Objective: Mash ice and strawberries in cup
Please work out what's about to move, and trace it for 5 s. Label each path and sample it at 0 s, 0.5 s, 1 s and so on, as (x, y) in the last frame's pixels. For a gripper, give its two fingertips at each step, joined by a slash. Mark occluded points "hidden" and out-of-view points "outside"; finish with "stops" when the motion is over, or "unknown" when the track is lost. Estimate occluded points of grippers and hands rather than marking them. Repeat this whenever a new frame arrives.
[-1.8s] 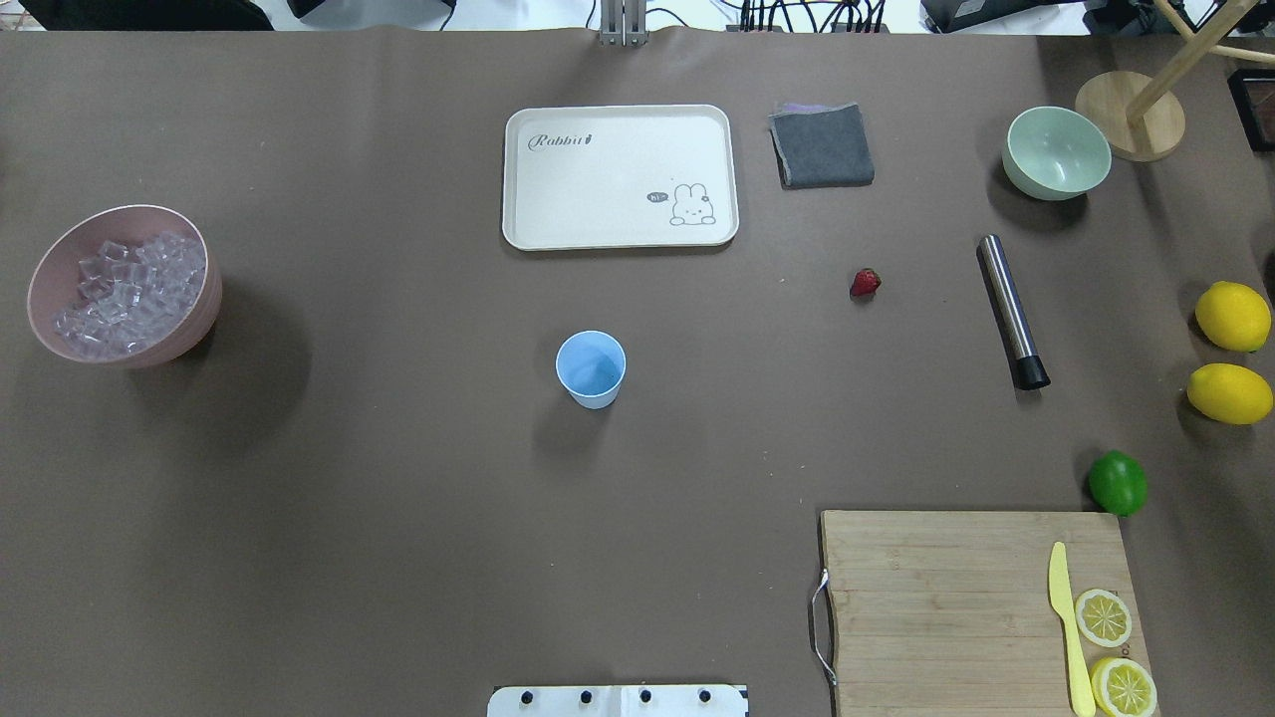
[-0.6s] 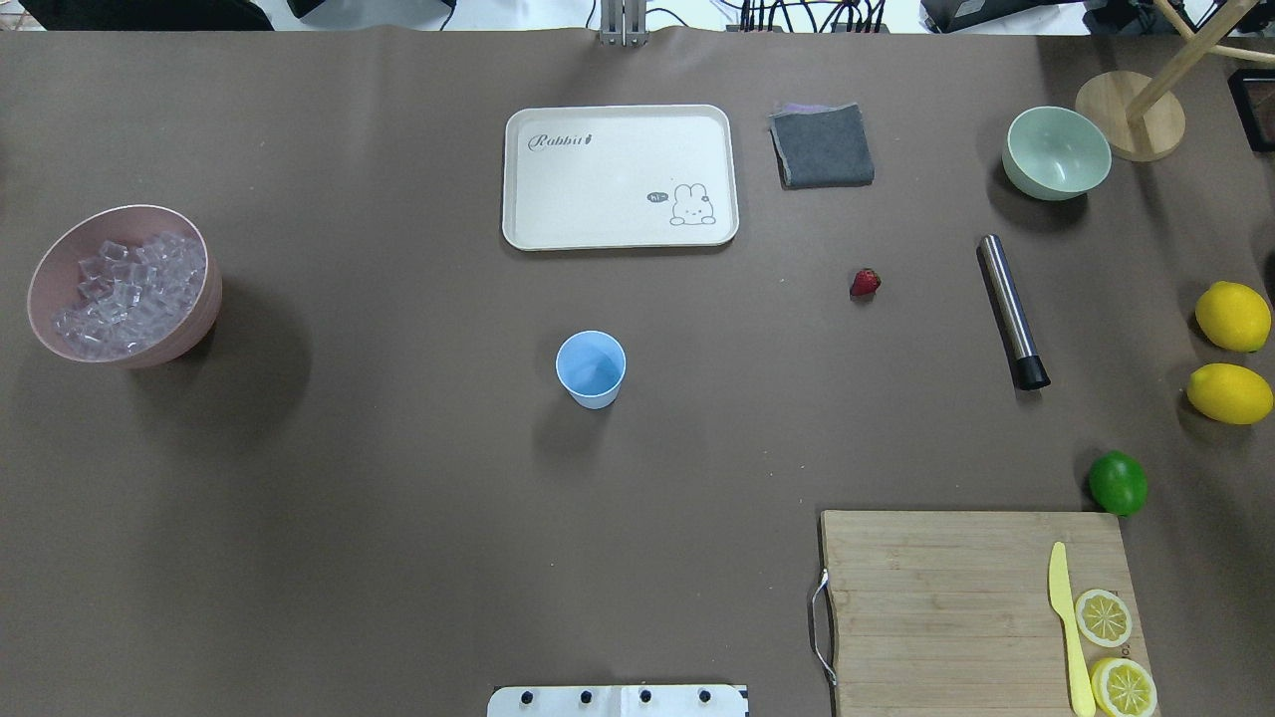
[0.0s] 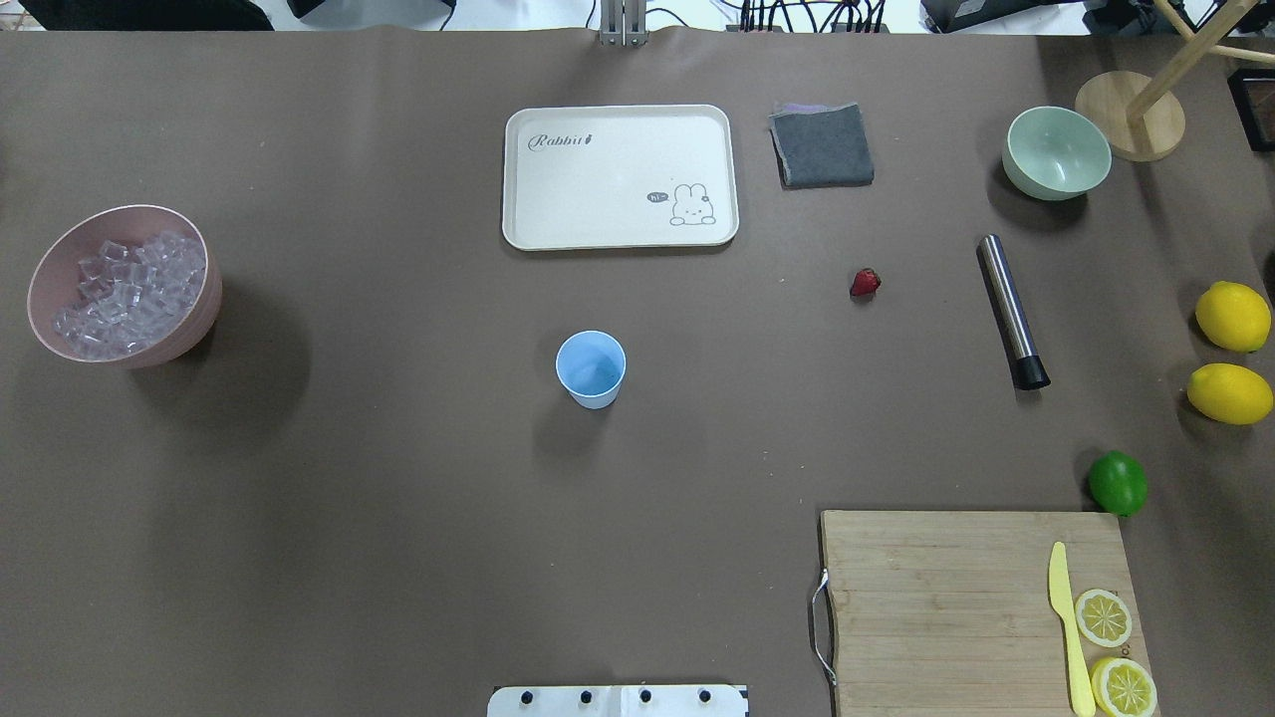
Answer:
clear ice cube: (137, 331) (137, 331) (137, 331) (137, 331) (137, 331) (137, 331) (139, 332) (138, 322) (135, 305) (132, 289) (168, 236)
robot's left gripper: outside outside outside outside (34, 217)/(98, 249) (81, 271)/(137, 305) (90, 296)/(144, 329) (99, 301)/(145, 329) (122, 301)/(147, 316) (119, 284)/(134, 293) (151, 223)/(165, 231)

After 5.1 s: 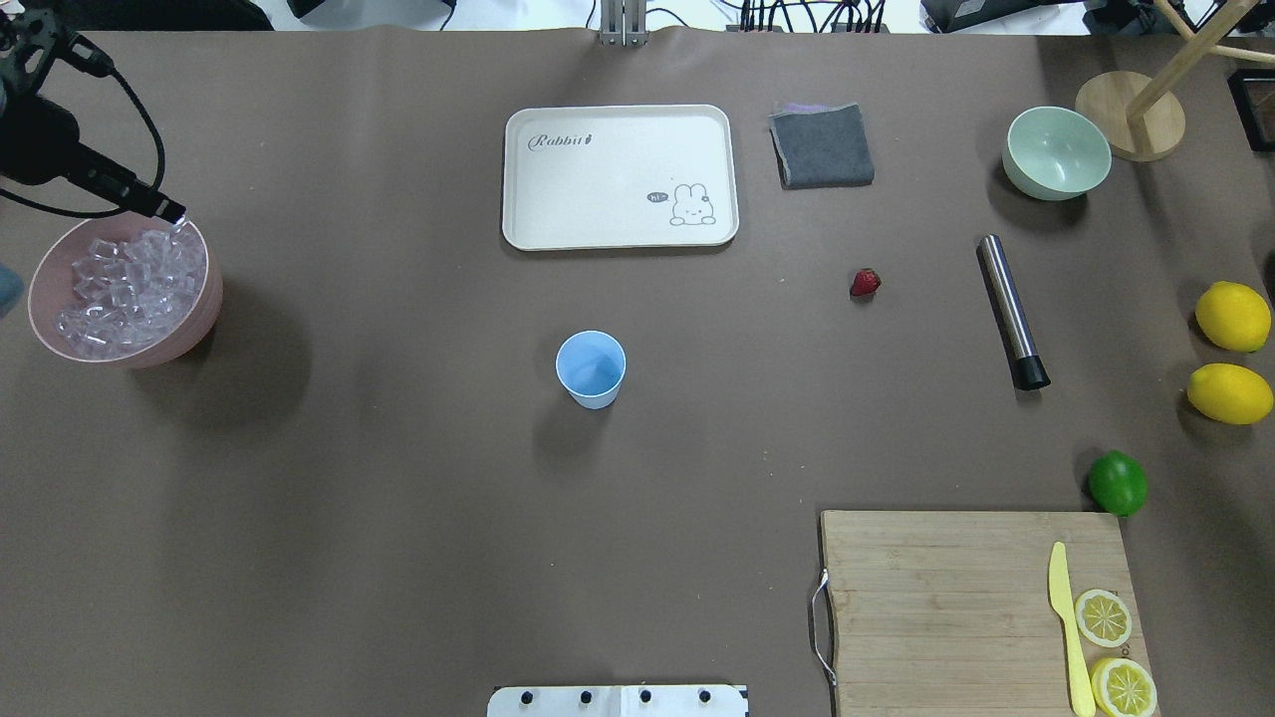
clear ice cube: (179, 221) (333, 196) (466, 241) (576, 297) (604, 345) (594, 375) (590, 386) stops
robot's left gripper: (170, 207)/(184, 215) (320, 175)/(334, 183) (466, 217)/(481, 224) (569, 284)/(585, 292) (589, 322)/(605, 330) (585, 330)/(602, 339) (546, 294)/(604, 324) (469, 220)/(526, 250) (340, 147)/(389, 187) (214, 158)/(251, 206) (148, 209)/(184, 258)

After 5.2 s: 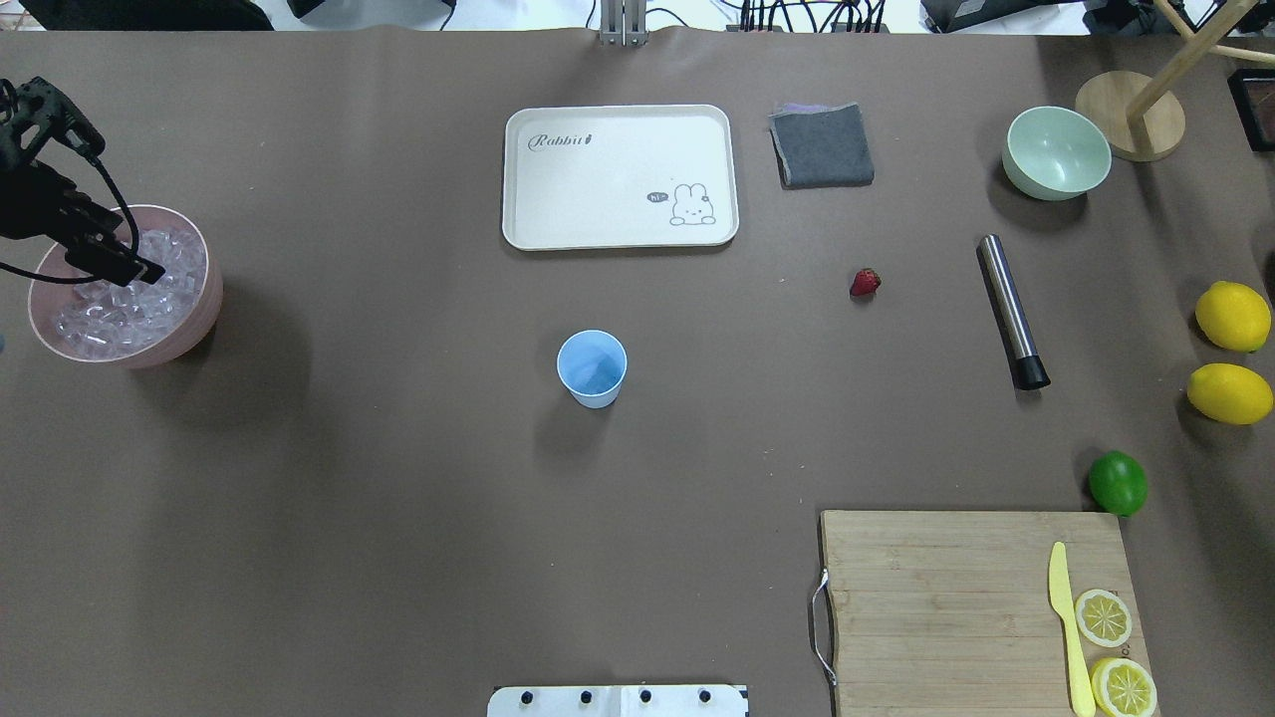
robot's left gripper: (122, 227)/(161, 275) (102, 249)/(146, 293) (126, 268)/(177, 304) (131, 274)/(182, 311) (136, 286)/(185, 326) (134, 292)/(180, 331) (159, 299)/(179, 317) (157, 291)/(159, 292) (151, 284)/(159, 291) (147, 284)/(187, 320) (153, 294)/(185, 325)

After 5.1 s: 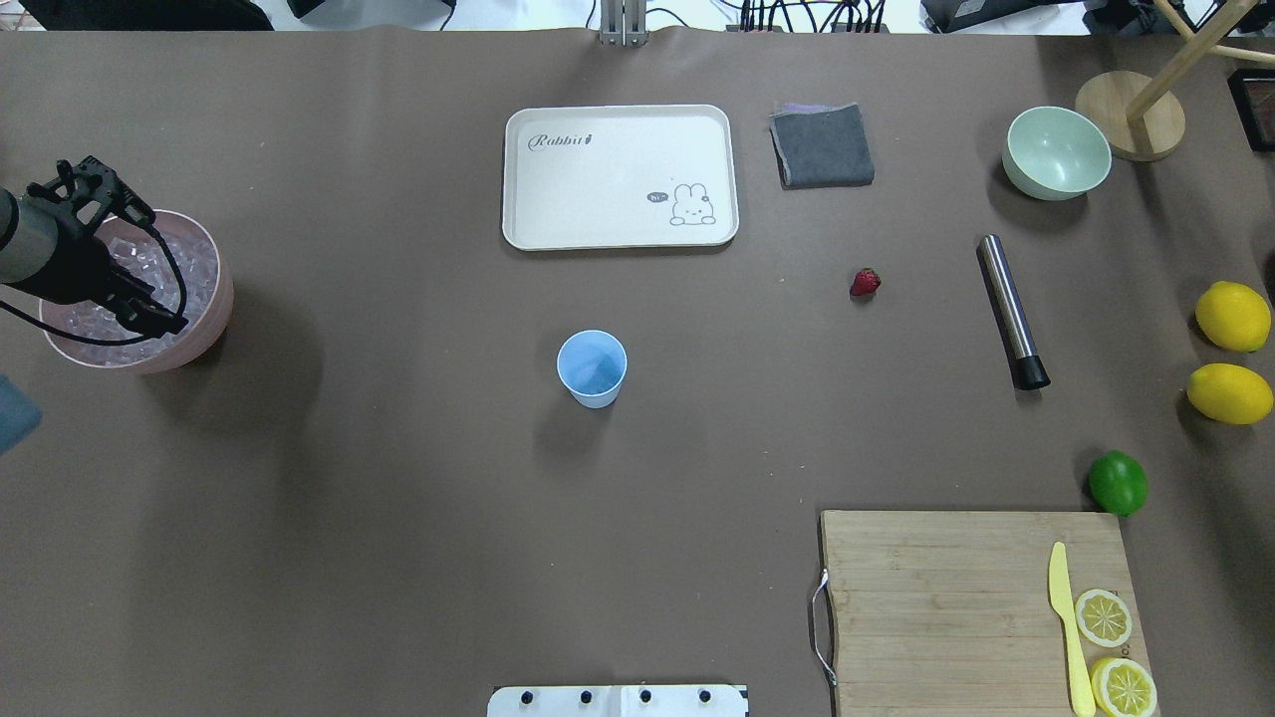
clear ice cube: (167, 329) (167, 329) (167, 329) (165, 331) (151, 312) (197, 279) (307, 258) (441, 278) (530, 320) (576, 364) (588, 374)
robot's left gripper: (152, 295)/(183, 326) (152, 297)/(182, 329) (156, 296)/(183, 326) (154, 303)/(175, 325) (141, 299)/(154, 312) (179, 259)/(193, 271) (307, 241)/(322, 249) (440, 258)/(457, 264) (546, 313)/(564, 320) (571, 349)/(589, 357) (585, 358)/(602, 367)

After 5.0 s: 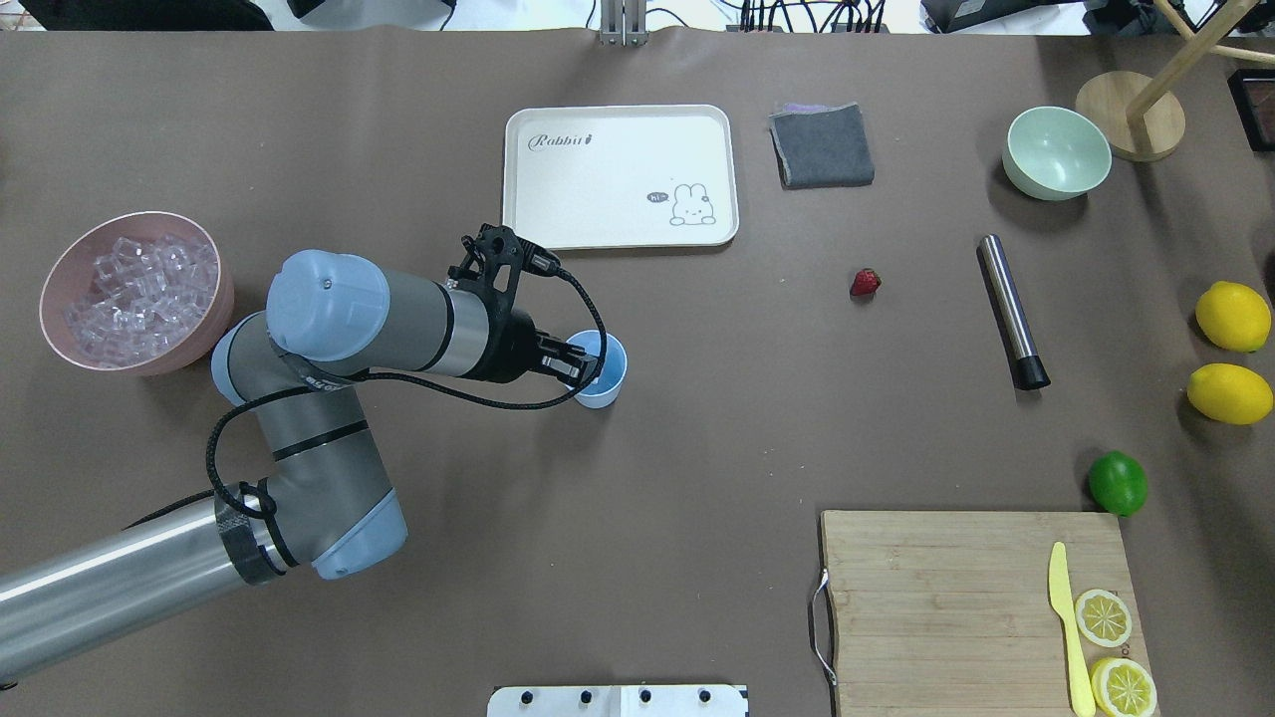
robot's left gripper: (585, 358)/(601, 367) (583, 348)/(614, 365) (505, 268)/(557, 295) (367, 216)/(407, 251) (233, 215)/(265, 256) (127, 250)/(160, 291) (87, 262)/(126, 299) (112, 254)/(150, 287) (145, 273)/(181, 306) (160, 295)/(194, 327) (163, 300)/(193, 330)

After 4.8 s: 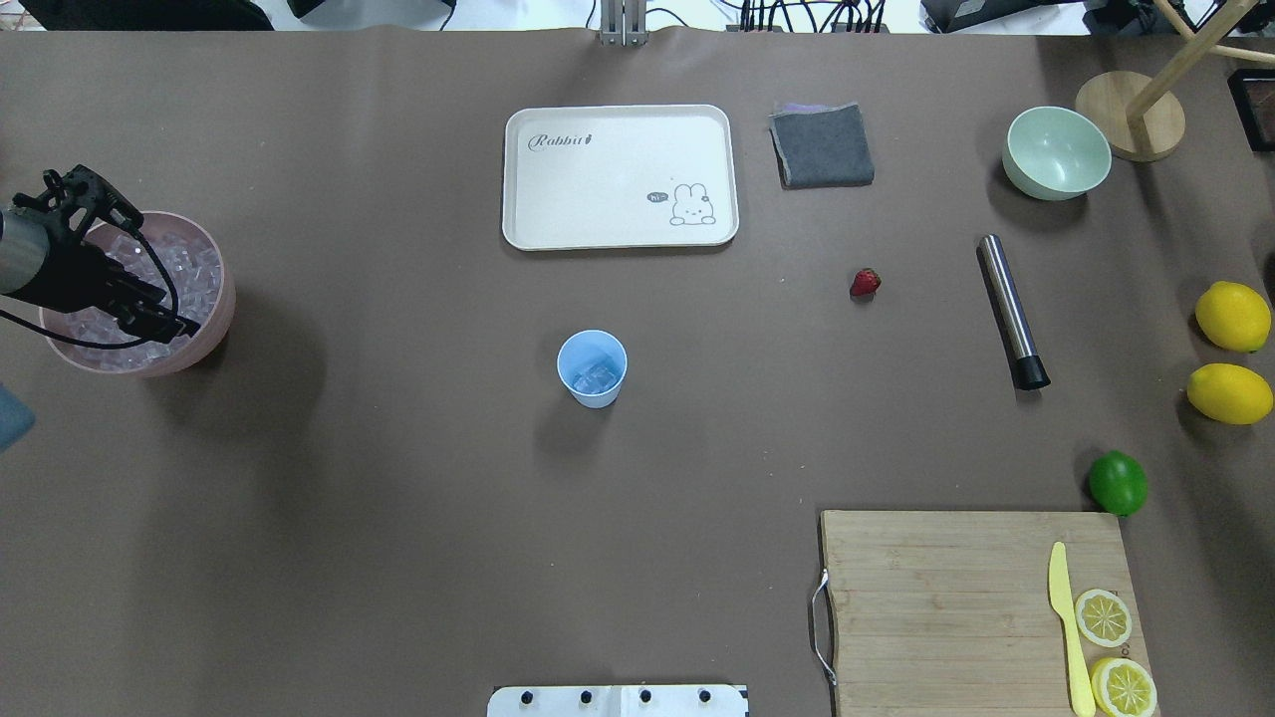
clear ice cube: (191, 333) (164, 314) (150, 290) (198, 248) (306, 227) (441, 260) (536, 317) (585, 363) (602, 369) stops
robot's left gripper: (165, 300)/(196, 332) (156, 299)/(170, 313) (136, 276)/(149, 290) (178, 227)/(189, 239) (297, 209)/(310, 219) (434, 245)/(450, 254) (543, 312)/(562, 320) (578, 349)/(598, 358) (587, 349)/(606, 359) (589, 343)/(608, 354) (556, 308)/(610, 342)

